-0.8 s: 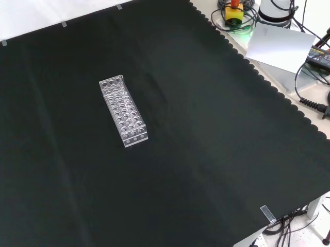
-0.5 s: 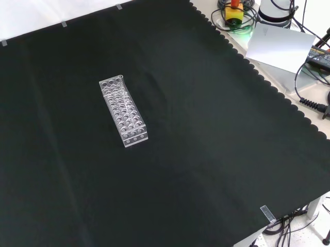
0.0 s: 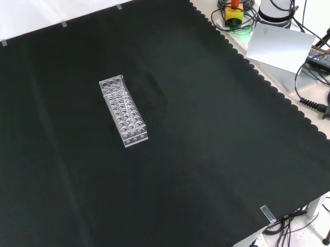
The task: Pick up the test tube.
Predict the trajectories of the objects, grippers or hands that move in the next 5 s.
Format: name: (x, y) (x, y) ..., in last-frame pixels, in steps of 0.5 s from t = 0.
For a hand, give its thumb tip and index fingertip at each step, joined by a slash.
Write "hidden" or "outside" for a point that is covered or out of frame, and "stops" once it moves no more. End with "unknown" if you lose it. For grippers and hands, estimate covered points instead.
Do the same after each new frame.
white five-fingered robot hand: outside outside outside (143, 17)/(101, 9) (136, 35)/(95, 30) (131, 51)/(92, 49) (137, 60)/(99, 61) (145, 68)/(108, 73) (144, 71)/(109, 78) (142, 68)/(107, 75) (139, 73)/(106, 80)

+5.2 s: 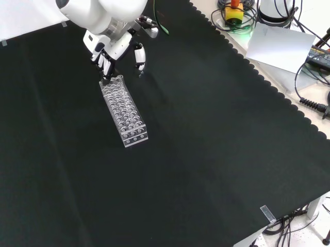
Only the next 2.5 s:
clear glass test tube: (124, 94) (124, 94) (124, 94) (124, 91) (124, 88) (124, 85)
white five-fingered robot hand: (138, 76)/(106, 83) (141, 79)/(111, 85) (137, 81)/(113, 86) (134, 80)/(115, 83) (131, 79)/(116, 80) (128, 79)/(118, 77)

